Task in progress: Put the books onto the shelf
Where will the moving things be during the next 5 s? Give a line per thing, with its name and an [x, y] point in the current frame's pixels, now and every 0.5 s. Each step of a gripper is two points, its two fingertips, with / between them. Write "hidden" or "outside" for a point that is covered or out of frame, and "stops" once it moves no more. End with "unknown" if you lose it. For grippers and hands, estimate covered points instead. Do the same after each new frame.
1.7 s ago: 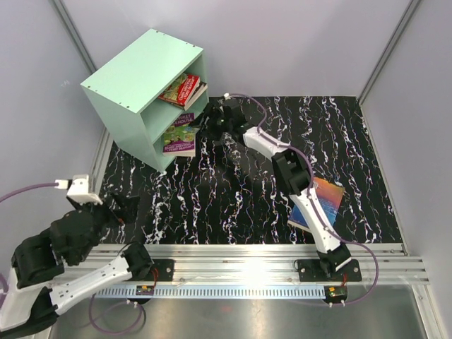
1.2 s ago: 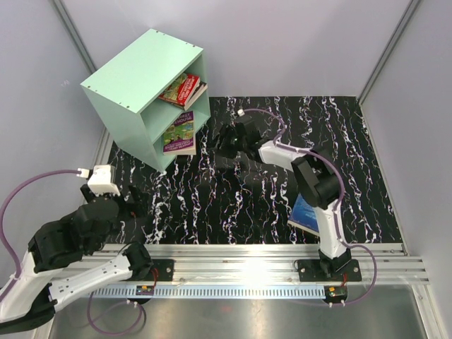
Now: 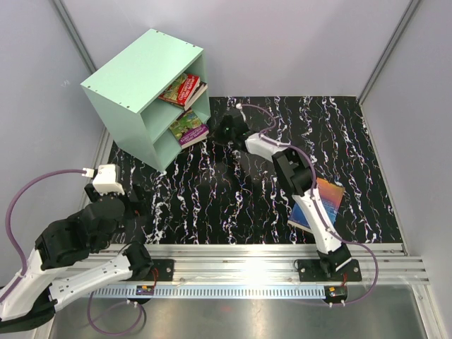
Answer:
blue and orange book: [316, 206] [316, 206] [316, 206] [316, 206] [316, 206] [316, 206] [316, 206] [309, 202] [299, 195] [288, 188] [283, 185]
robot's left gripper: [119, 193]/[149, 192] [121, 192]/[150, 191] [128, 191]/[157, 190] [128, 192]/[157, 190] [131, 191]/[159, 190] [203, 181]/[227, 187] [250, 190]/[271, 199] [255, 197]/[276, 205] [267, 187]/[286, 192] [263, 186]/[283, 190] [261, 185]/[281, 189]
robot's right gripper: [209, 136]/[209, 136] [212, 141]/[212, 141] [188, 143]/[188, 143] [198, 133]/[198, 133] [226, 140]/[228, 142] [297, 139]/[314, 156] [332, 194]/[343, 215] [312, 186]/[321, 205] [300, 184]/[305, 191] [296, 186]/[301, 192] [294, 187]/[298, 192]

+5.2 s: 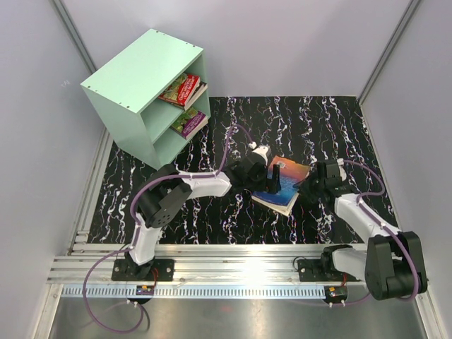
blue and orange book: [282, 185] [277, 178] [272, 173] [270, 176] [261, 186] [256, 190] [253, 190] [249, 189] [245, 187] [247, 181] [250, 177]
robot's left gripper: [261, 185]/[280, 189] [257, 185]/[277, 188] [255, 186]/[273, 188] [252, 190]/[270, 192] [237, 188]/[254, 188] [226, 194]/[244, 192] [230, 194]/[246, 191] [234, 185]/[238, 183] [230, 183]/[234, 182] [234, 176]/[237, 173] [239, 174]/[242, 171]
robot's right gripper: [294, 185]/[297, 190] [288, 171]/[291, 175] [278, 164]/[282, 169] [277, 171]/[279, 173] [268, 184]/[270, 186] [267, 183]/[269, 185] [262, 185]/[262, 188] [261, 184]/[261, 187] [268, 163]/[279, 175] [263, 193]/[268, 211] [263, 189]/[263, 208]

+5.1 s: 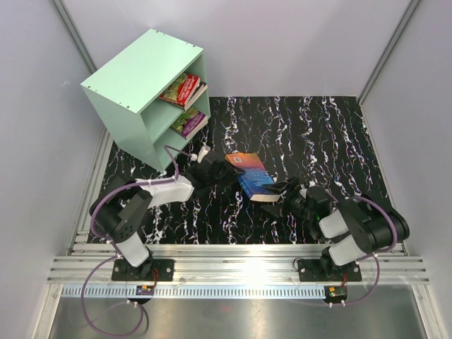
blue and orange book: [252, 177] [251, 179] [251, 170] [235, 161] [210, 136] [197, 124] [190, 120] [185, 120] stops
robot's left gripper: [241, 175]/[243, 171] [238, 179]/[240, 176] [225, 178]/[242, 169] [144, 179]/[165, 170] [122, 186]/[151, 182] [123, 186]/[153, 185] [128, 189]/[157, 189] [130, 188]/[159, 189] [127, 189]/[157, 189] stops
robot's right gripper: [262, 186]/[262, 204] [259, 190]/[259, 195] [259, 176]/[260, 180] [247, 169]/[250, 173] [218, 136]/[220, 140] [204, 124]/[206, 127] [200, 126]/[202, 129] [193, 128]/[196, 132] [199, 121]/[208, 136] [216, 135]/[220, 140] [198, 138]/[198, 138]

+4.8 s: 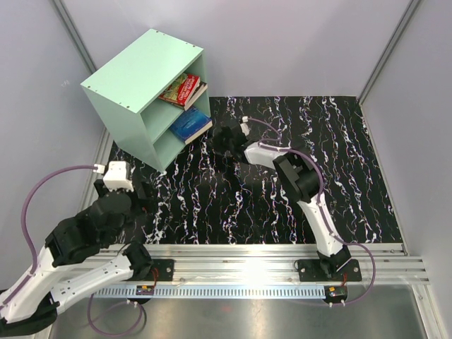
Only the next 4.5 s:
robot's left gripper: [126, 189]/[155, 189] [126, 190]/[155, 190] [126, 189]/[155, 189] [126, 189]/[155, 189] [125, 189]/[154, 189] [125, 189]/[154, 189] [125, 189]/[154, 189] [133, 187]/[162, 188] [150, 167]/[180, 168] [152, 164]/[182, 165]
robot's right gripper: [208, 141]/[208, 141] [188, 141]/[188, 141] [183, 144]/[183, 144] [172, 154]/[172, 154] [176, 142]/[176, 142] [180, 138]/[180, 138] [183, 149]/[195, 160] [215, 162]/[234, 165] [278, 159]/[296, 158] [281, 187]/[297, 184]

